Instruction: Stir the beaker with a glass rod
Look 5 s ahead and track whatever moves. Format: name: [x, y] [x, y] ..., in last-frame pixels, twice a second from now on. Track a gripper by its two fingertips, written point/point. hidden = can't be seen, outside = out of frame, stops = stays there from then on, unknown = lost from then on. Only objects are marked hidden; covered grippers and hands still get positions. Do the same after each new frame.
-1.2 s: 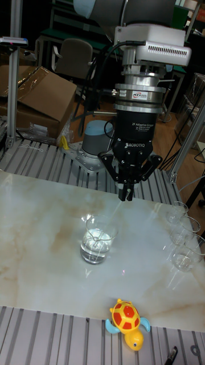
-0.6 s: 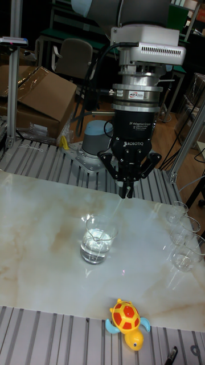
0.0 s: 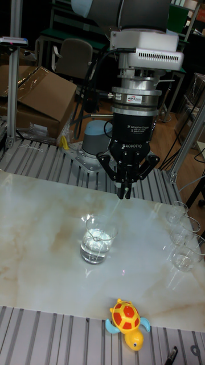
glass stirring rod: [108, 219] [107, 220] [106, 220] [105, 221] [106, 221] [107, 222] [108, 222] [107, 222] [106, 223] [104, 222] [104, 222]
black two-finger gripper: [121, 198]/[128, 198] [118, 199]/[126, 199] [116, 200]/[123, 200] [114, 200]/[122, 200] [115, 200]/[122, 200] [116, 200]/[123, 200] [116, 201]/[123, 201] [115, 201]/[122, 201] [114, 202]/[121, 202] stops

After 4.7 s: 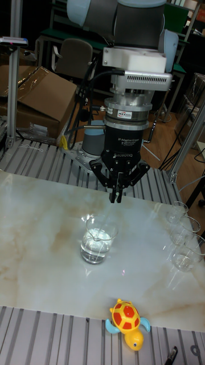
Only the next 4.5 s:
glass stirring rod: [103, 222] [104, 222] [102, 228] [99, 235] [97, 241] stops
black two-finger gripper: [112, 202]/[119, 202] [113, 202]/[119, 202] [112, 202]/[120, 202] [112, 202]/[121, 202] [111, 202]/[122, 201] [113, 199]/[121, 199] [114, 196]/[120, 196] [113, 195]/[117, 194] [109, 192]/[112, 192] [107, 191]/[110, 191]

